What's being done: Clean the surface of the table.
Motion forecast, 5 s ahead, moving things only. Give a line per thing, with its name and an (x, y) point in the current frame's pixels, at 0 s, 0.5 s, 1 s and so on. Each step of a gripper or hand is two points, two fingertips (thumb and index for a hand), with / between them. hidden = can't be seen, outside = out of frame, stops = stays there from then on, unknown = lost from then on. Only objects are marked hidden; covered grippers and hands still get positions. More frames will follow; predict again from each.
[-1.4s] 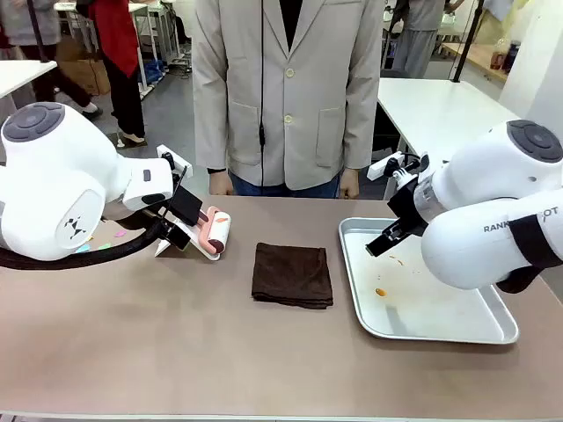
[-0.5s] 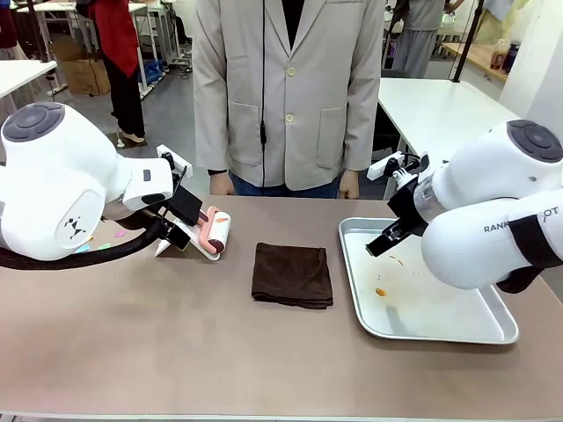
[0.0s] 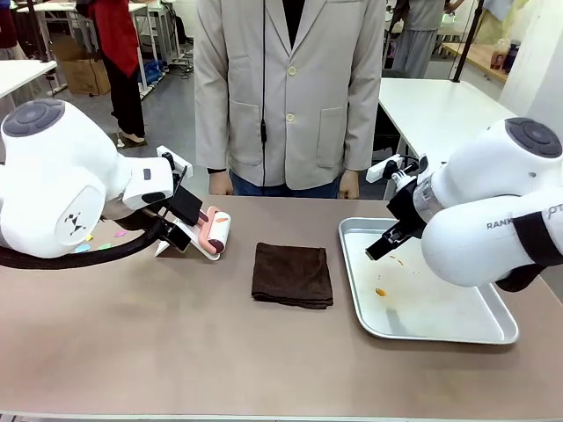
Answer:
robot's left gripper: (185, 251)/(154, 232) (153, 217)/(124, 220) (54, 200)/(42, 220) (5, 218)/outside (7, 222)/outside (18, 215)/(7, 243) (109, 187)/(84, 206) (162, 202)/(130, 206) (166, 208)/(133, 210) (167, 201)/(133, 206) (179, 193)/(147, 203)
robot's right gripper: (397, 236)/(368, 255) (432, 231)/(409, 225) (525, 236)/(521, 204) (540, 255)/(547, 215) (539, 257)/(545, 217) (541, 248)/(541, 210) (473, 191)/(447, 166) (370, 235)/(327, 236) (363, 240)/(320, 246) (359, 248)/(316, 255) (332, 261)/(291, 267)

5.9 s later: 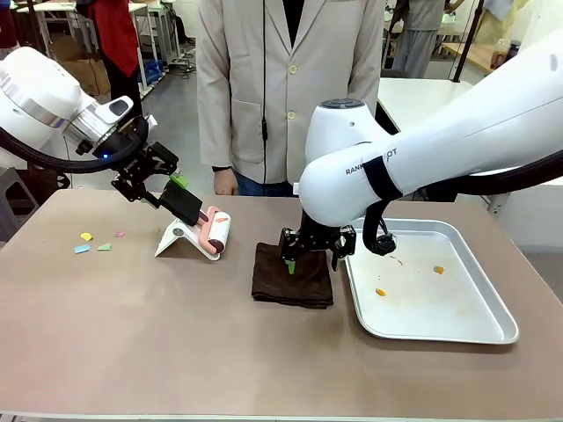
pink lint roller with black handle: (199, 219) (199, 219) (199, 219) (199, 219) (202, 217) (202, 205) (202, 191) (164, 190) (72, 210) (4, 229) (3, 233)
brown cloth: (292, 275) (292, 275) (293, 275) (293, 275) (294, 274) (288, 254) (281, 229) (319, 218) (419, 227) (488, 231) (494, 241)
hand on the left: (236, 191)/(229, 199) (241, 191)/(235, 199) (247, 191)/(240, 199) (252, 192)/(246, 199) (258, 191)/(251, 198) (250, 192)/(243, 199) (238, 193)/(231, 200) (237, 193)/(230, 200) (248, 193)/(242, 200) stops
robot's left gripper: (186, 188)/(162, 206) (188, 190)/(164, 208) (189, 192)/(167, 209) (191, 196)/(176, 206) (188, 198)/(182, 202) (189, 196)/(183, 200) (191, 176)/(186, 182) (152, 161)/(149, 168) (34, 196)/(37, 204) outside outside
robot's right gripper: (332, 269)/(292, 270) (329, 271)/(291, 269) (328, 273)/(289, 271) (314, 275)/(302, 275) (309, 273)/(300, 273) (306, 273)/(302, 273) (294, 245)/(291, 244) (324, 198)/(323, 195) (428, 209)/(430, 205) (507, 226)/(509, 222) (514, 244)/(516, 240)

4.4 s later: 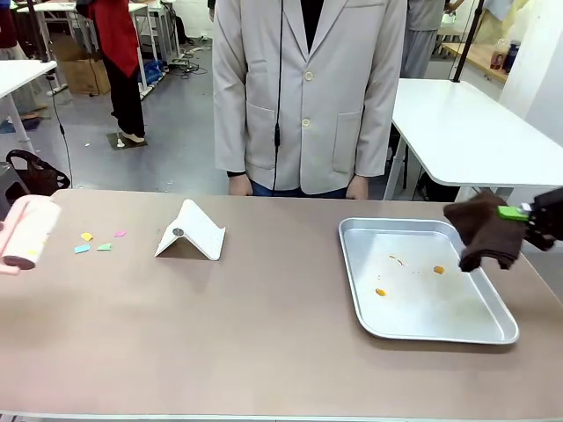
pink lint roller with black handle: (4, 229) (3, 233) (1, 237) (0, 240) (0, 240) (0, 240) (1, 242) (7, 234) (19, 231) (28, 237) (31, 240)
brown cloth: (487, 229) (493, 239) (499, 248) (503, 256) stops
hand on the left: (251, 193)/(244, 200) (251, 193)/(244, 200) (251, 193)/(244, 200) (250, 193)/(244, 199) (184, 167)/(170, 174) (158, 165)/(136, 176) (153, 167)/(127, 181) (153, 169)/(127, 182) (152, 170)/(127, 183) (151, 171)/(127, 184) (151, 174)/(128, 188)
hand on the right: (348, 197)/(355, 203) (348, 197)/(355, 203) (348, 197)/(355, 203) (348, 197)/(355, 203) (345, 197)/(352, 203) (345, 196)/(352, 203) (345, 196)/(352, 202) (343, 196)/(350, 202) (342, 196)/(349, 202) (340, 196)/(347, 202) (337, 196)/(344, 202)
robot's right gripper: (497, 218)/(499, 214) (514, 244)/(516, 240) stops

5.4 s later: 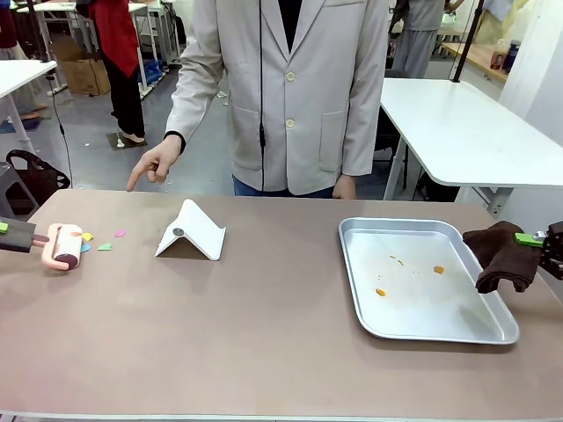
pink lint roller with black handle: (34, 242) (67, 236) (97, 232) (67, 208) (31, 197) (2, 275) (1, 313) stops
brown cloth: (503, 256) (503, 256) (503, 256) (503, 256) (503, 256) (503, 256) (503, 256) (503, 256) (503, 256) (498, 254) (485, 248)
yellow paper scrap: (86, 236) hidden (141, 219) (112, 186) (74, 167) (26, 251) (16, 294) (18, 289) stops
blue paper scrap: (82, 249) hidden (138, 230) (110, 202) (69, 188) (12, 280) (1, 326) (2, 320) stops
green paper scrap: (105, 247) (108, 244) (122, 230) hidden hidden hidden hidden hidden hidden hidden hidden
hand on the left: (151, 177)/(128, 191) (167, 180)/(150, 192) (224, 195)/(217, 202) outside outside (225, 197)/(218, 204) (238, 197)/(231, 205) (250, 196)/(243, 204) stops
hand on the right: (334, 196)/(341, 202) (329, 196)/(336, 202) (325, 197)/(332, 203) (331, 198)/(338, 204) (337, 199)/(343, 205) (337, 199)/(344, 205) (341, 200)/(348, 206) (350, 200)/(356, 206) stops
robot's left gripper: (4, 231)/(0, 238) (42, 227)/(39, 235) (75, 224)/(72, 231) (69, 217)/(67, 225) outside outside outside stops
robot's right gripper: (514, 244)/(515, 240) (514, 244)/(515, 240) (514, 244)/(515, 240) (514, 244)/(515, 240) (513, 244)/(515, 240) (513, 244)/(515, 240) (513, 244)/(515, 240) (513, 244)/(515, 240) (513, 244)/(515, 240) (513, 244)/(514, 240) (491, 241)/(490, 238)

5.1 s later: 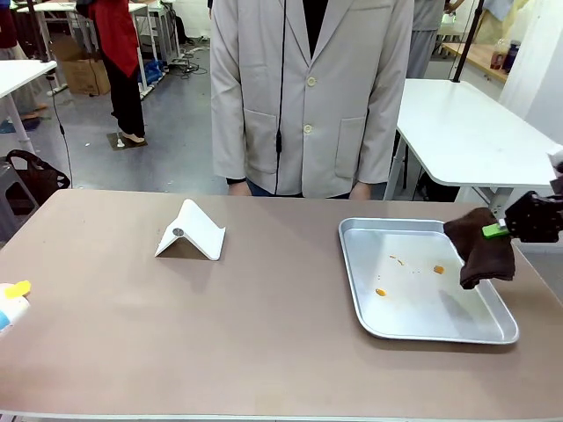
brown cloth: (482, 247) (467, 253) (451, 260) (435, 266) (415, 271) (396, 275) (391, 276) (411, 270) (432, 259) (471, 240) (516, 241)
robot's right gripper: (487, 237)/(485, 234) (465, 243)/(461, 241) (446, 253)/(442, 252) (430, 266)/(427, 264) (404, 269)/(401, 268) (382, 277)/(379, 275) (376, 278)/(373, 277) (405, 269)/(402, 267) (435, 253)/(433, 251) (473, 221)/(474, 217) (539, 215)/(543, 210)

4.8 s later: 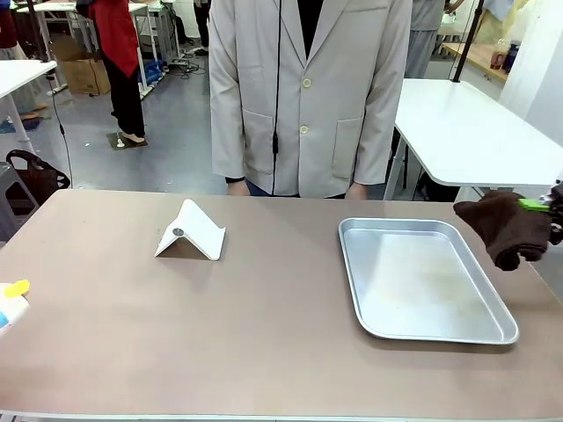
pink lint roller with black handle: (2, 310) (2, 310) (2, 310) (2, 310) (2, 310) (26, 257) (50, 203) (104, 183) (166, 201) (181, 201) (185, 201)
brown cloth: (508, 228) (527, 261) (542, 282) (539, 282) (537, 283) (483, 274) (429, 265) (334, 256) (289, 266) (292, 260) (298, 251)
yellow paper scrap: (17, 288) (17, 288) (17, 288) (17, 288) (17, 288) (62, 233) (107, 177) (165, 161) (216, 187) (226, 190) (228, 194)
blue paper scrap: (1, 320) (1, 320) (1, 320) (1, 320) (1, 320) (52, 259) (103, 198) (164, 178) (213, 203) (222, 205) (224, 207)
green paper scrap: hidden hidden hidden hidden hidden hidden hidden hidden (194, 204) (205, 205) (207, 207)
robot's left gripper: outside outside outside outside outside outside outside (72, 168)/(71, 179) (144, 184)/(139, 192) (151, 182)/(146, 190) (158, 186)/(152, 193)
robot's right gripper: (517, 211)/(519, 207) (550, 244)/(554, 239) outside outside outside outside (486, 255)/(491, 250) (344, 245)/(346, 242) (290, 256)/(289, 253) (289, 258)/(288, 255) (298, 242)/(296, 239)

